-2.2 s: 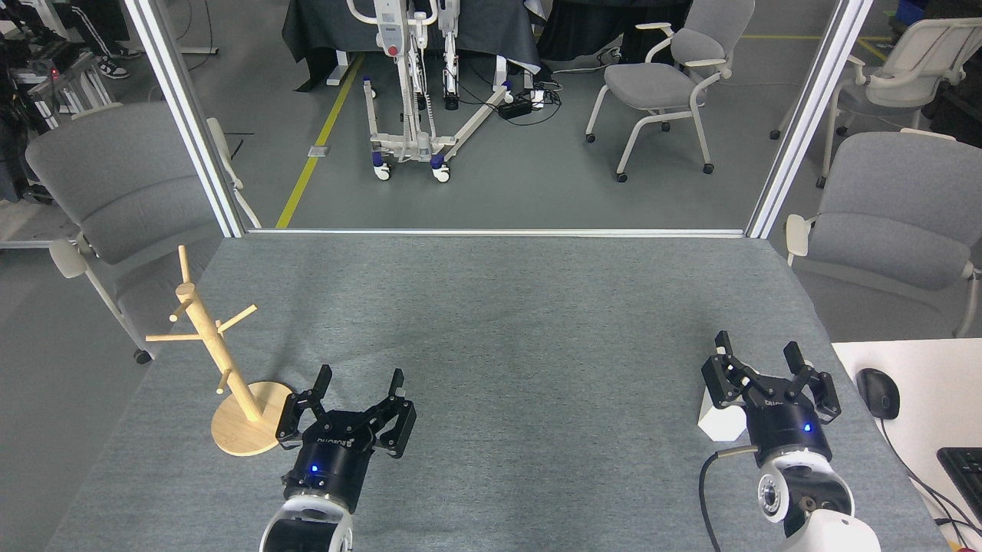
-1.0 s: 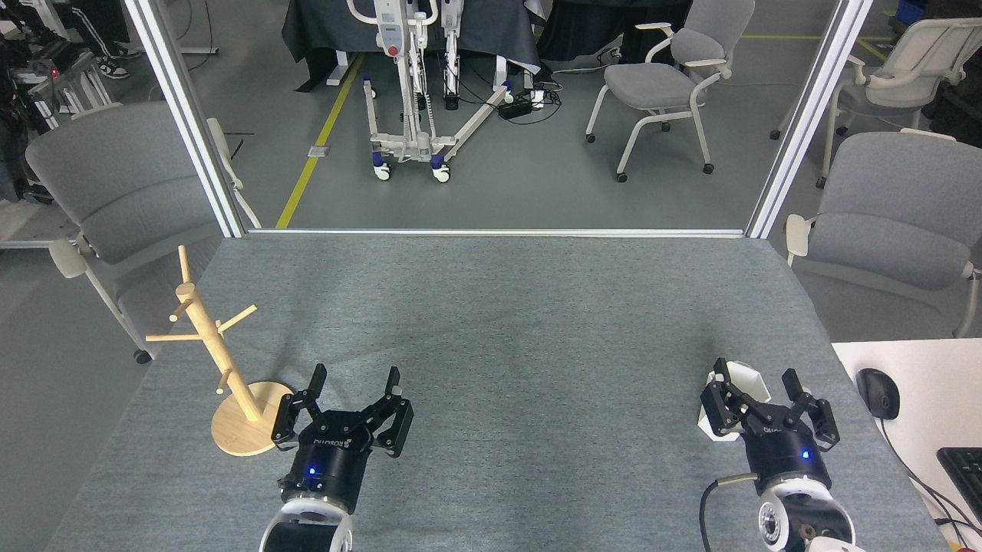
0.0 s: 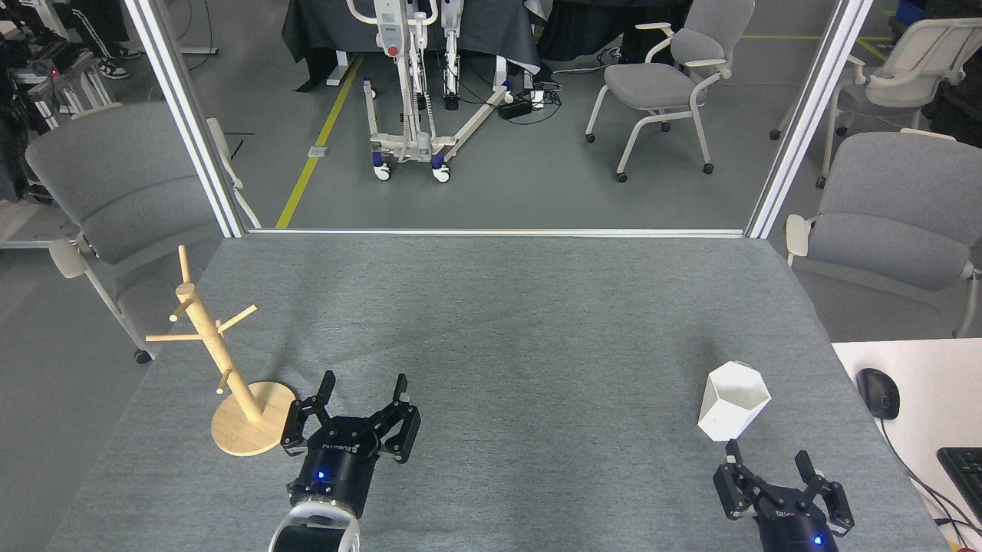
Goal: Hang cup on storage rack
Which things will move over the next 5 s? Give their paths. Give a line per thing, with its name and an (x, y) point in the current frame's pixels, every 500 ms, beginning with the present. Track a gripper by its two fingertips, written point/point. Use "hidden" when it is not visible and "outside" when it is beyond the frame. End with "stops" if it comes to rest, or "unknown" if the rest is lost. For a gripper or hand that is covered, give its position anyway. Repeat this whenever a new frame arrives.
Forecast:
robot's right gripper: (797, 454)/(733, 446) (798, 456)/(734, 449) (789, 426)/(727, 420) (783, 419)/(721, 417) (771, 411)/(710, 411) (765, 406)/(705, 405) (770, 399)/(711, 398) (774, 401)/(715, 400) (764, 389)/(705, 390) (762, 378)/(703, 380) (760, 377)/(702, 380)

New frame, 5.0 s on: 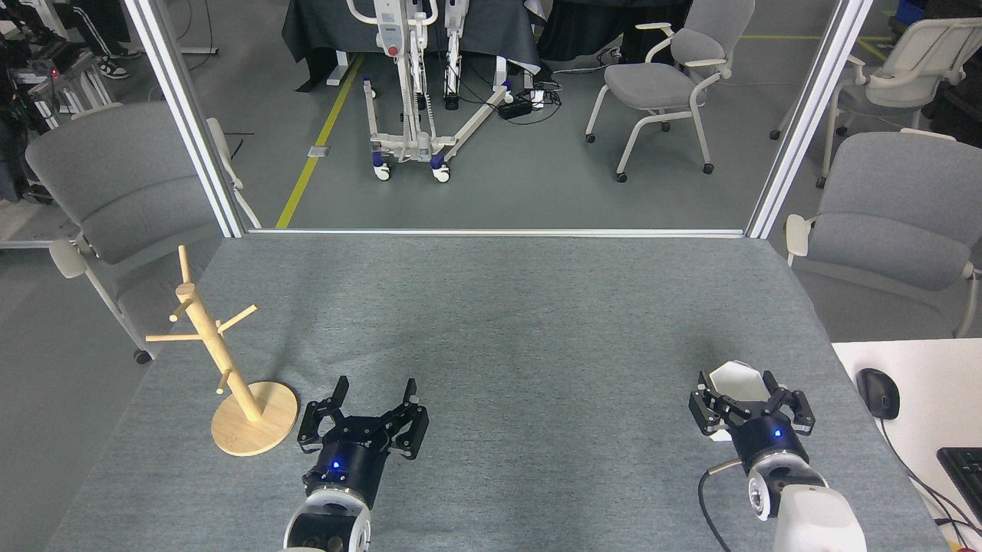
white hexagonal cup: (733, 402) (733, 402) (730, 399) (726, 397) (724, 398) (727, 388) (725, 343) (666, 299) (583, 313) (561, 342) (546, 352)
robot's left gripper: (339, 375)/(401, 375) (340, 377)/(402, 377) (340, 376)/(402, 377) (342, 376)/(404, 377) (342, 377)/(405, 378) (343, 375)/(406, 376) (387, 377)/(449, 392) (480, 370)/(535, 410) (529, 333)/(579, 381) (532, 327)/(580, 375) (550, 352)/(550, 352)
robot's right gripper: (761, 377)/(702, 380) (757, 381)/(699, 384) (751, 385)/(694, 387) (735, 383)/(695, 385) (715, 382)/(712, 382) (721, 373)/(721, 373) (739, 316)/(739, 316) (670, 249)/(670, 249) (587, 283)/(587, 283) (564, 312)/(564, 312) (543, 324)/(543, 324)

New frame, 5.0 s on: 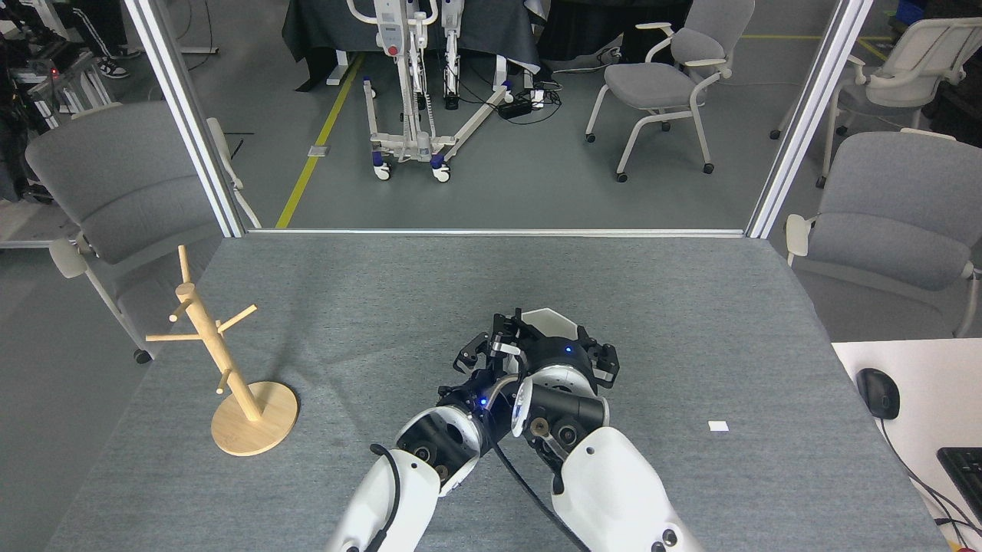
white hexagonal cup: (545, 353) (541, 361) (541, 363) (545, 359) (520, 383) (394, 436) (211, 446) (102, 402) (94, 369) (128, 361) (162, 359)
robot's left gripper: (550, 352)/(550, 352) (548, 360)/(548, 360) (547, 365)/(547, 365) (554, 364)/(554, 364) (549, 391)/(549, 391) (408, 431)/(408, 431) (197, 475)/(197, 475) (99, 392)/(99, 392) (94, 369)/(94, 369) (126, 357)/(126, 357) (161, 357)/(161, 357)
robot's right gripper: (542, 325)/(542, 325) (543, 338)/(534, 336) (571, 350)/(506, 334) (581, 314)/(514, 301) (640, 275)/(572, 257) (806, 309)/(740, 306) (796, 388)/(732, 385) (778, 398)/(712, 396) stops

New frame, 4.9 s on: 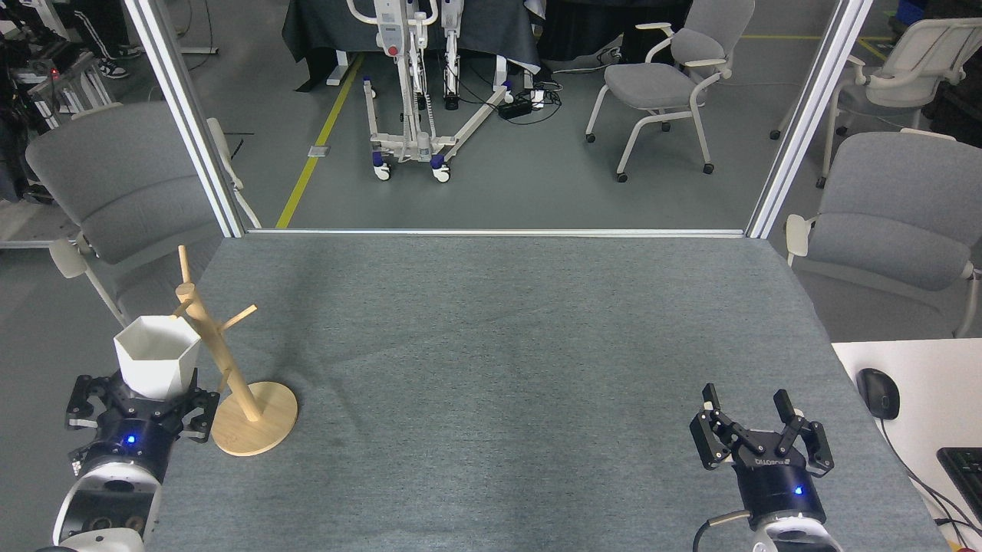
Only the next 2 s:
white hexagonal cup: (158, 357) (173, 366) (182, 375) stops
robot's left gripper: (156, 356)/(156, 356) (129, 371)/(200, 380) (162, 400)/(231, 407) (261, 405)/(324, 411) (353, 316)/(416, 321)

